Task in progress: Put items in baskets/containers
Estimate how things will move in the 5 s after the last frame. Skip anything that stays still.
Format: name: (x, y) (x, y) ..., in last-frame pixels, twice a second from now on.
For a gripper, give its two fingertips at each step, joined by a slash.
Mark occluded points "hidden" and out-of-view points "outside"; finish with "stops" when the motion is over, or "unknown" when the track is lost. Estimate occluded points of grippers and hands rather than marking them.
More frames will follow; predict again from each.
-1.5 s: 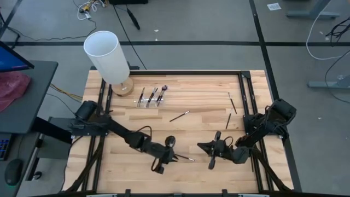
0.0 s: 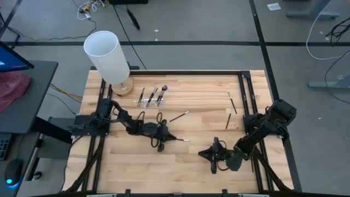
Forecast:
black makeup brush with silver ferrule: (179, 140) (179, 140) (179, 140) (179, 140) (181, 138) (186, 144) (187, 149) (186, 151) (186, 151) (194, 149) (192, 150)
robot's left gripper: (176, 139)/(176, 139) (178, 138)/(178, 140) (181, 136)/(181, 141) (180, 138)/(180, 139) (184, 138)/(184, 138) (191, 146)/(191, 146) (191, 150)/(191, 151) (190, 151)/(190, 152) (191, 151)/(190, 152) (192, 145)/(191, 153) (194, 148)/(193, 156)
robot's right gripper: (198, 154)/(198, 153) (198, 153)/(198, 149) (197, 153)/(198, 149) (198, 156)/(199, 152) (197, 154)/(199, 148) (194, 149)/(196, 143) (192, 155)/(194, 149) (191, 154)/(192, 150) (191, 153)/(191, 152) (196, 148)/(196, 148) (191, 149)/(191, 149)

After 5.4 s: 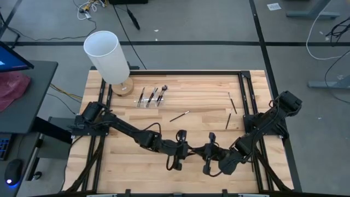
black makeup brush with silver ferrule: (191, 151) (182, 145) (170, 134) (144, 102) (136, 92) (138, 94) (139, 95) stops
robot's left gripper: (195, 151)/(195, 154) (192, 153)/(192, 154) (173, 134)/(174, 135) (147, 101)/(148, 101) (137, 89)/(137, 89) (138, 92)/(139, 92) (139, 93)/(140, 93) (137, 92)/(140, 94) (146, 98)/(148, 101) (158, 124)/(158, 126) (177, 122)/(177, 124)
robot's right gripper: (192, 150)/(192, 149) (193, 153)/(194, 147) (194, 156)/(196, 147) (191, 148)/(193, 141) (189, 148)/(191, 141) (188, 147)/(191, 141) (188, 147)/(190, 141) (188, 147)/(190, 141) (190, 145)/(192, 138) (199, 160)/(199, 154) (208, 172)/(207, 166)

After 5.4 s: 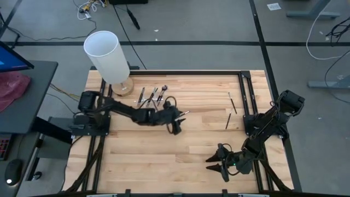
black makeup brush with silver ferrule: (179, 116) (179, 116) (179, 116) (180, 116) (181, 123) (185, 129) (189, 138) (188, 145) (185, 148) (184, 149) (188, 148)
robot's left gripper: (183, 113)/(185, 119) (181, 112)/(183, 116) (183, 111)/(185, 116) (183, 118)/(183, 119) (185, 125)/(185, 126) (189, 129)/(189, 129) (196, 136)/(196, 137) (190, 147)/(190, 147) (189, 149)/(189, 149) (189, 149)/(189, 149) (189, 141)/(188, 150)
robot's right gripper: (206, 168)/(206, 162) (204, 165)/(204, 159) (204, 165)/(204, 159) (204, 166)/(203, 160) (204, 166)/(203, 160) (204, 166)/(203, 160) (200, 156)/(201, 150) (199, 153)/(200, 146) (191, 155)/(191, 148) (190, 151)/(190, 150) (195, 147)/(195, 147)

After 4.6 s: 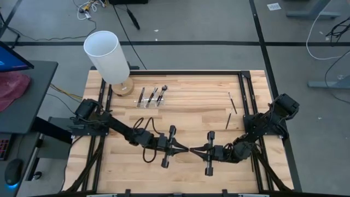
black makeup brush with silver ferrule: (184, 149) (189, 148) (186, 145) (185, 145) (180, 146) (171, 129) (164, 100) (164, 91) (162, 95) stops
robot's left gripper: (189, 148)/(189, 149) (188, 140)/(188, 149) (187, 141)/(187, 148) (189, 144)/(189, 147) (185, 148)/(185, 149) (173, 137)/(173, 137) (168, 98)/(168, 98) (165, 88)/(165, 88) (166, 91)/(166, 92) stops
robot's right gripper: (190, 150)/(190, 150) (193, 147)/(193, 147) (186, 144)/(186, 144) (186, 144)/(186, 144) (189, 150)/(190, 145) (195, 155)/(196, 149) (195, 152)/(196, 147) stops

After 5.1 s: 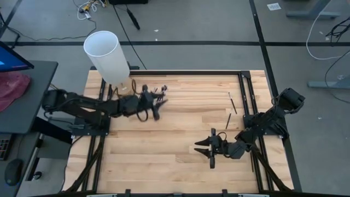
thin black makeup brush: (229, 119) (229, 119) (229, 119) hidden hidden hidden (213, 125) (207, 126) (197, 131) (189, 138) (188, 141)
robot's left gripper: (166, 95)/(168, 100) (168, 130)/(168, 134) (169, 135)/(169, 139) (169, 135)/(170, 139) (169, 135)/(170, 139) (169, 135)/(170, 139) (169, 136)/(170, 139) (171, 136)/(171, 139) (178, 137)/(178, 141) (190, 135)/(189, 146) (195, 138)/(194, 145)
robot's right gripper: (194, 149)/(195, 144) (203, 139)/(205, 135) (224, 131)/(230, 127) (223, 117)/(230, 116) (226, 115)/(231, 114) (220, 117)/(222, 116) (214, 118)/(214, 118) (202, 125)/(202, 125) (196, 128)/(196, 127) (185, 139)/(185, 139) (186, 142)/(186, 142)

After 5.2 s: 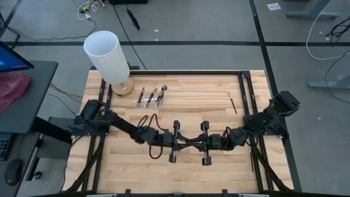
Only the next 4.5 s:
thin black makeup brush: (188, 141) (187, 141) (182, 143) (178, 143) (165, 128) (150, 97) (151, 96) stops
robot's left gripper: (194, 141)/(194, 144) (194, 144)/(194, 145) (185, 143)/(185, 144) (184, 145)/(184, 146) (168, 125)/(168, 126) (149, 96)/(149, 96) (151, 95)/(151, 96) (150, 98)/(151, 99) stops
robot's right gripper: (186, 142)/(186, 142) (185, 145)/(185, 142) (192, 144)/(193, 137) (184, 145)/(184, 139) (185, 148)/(185, 142) stops

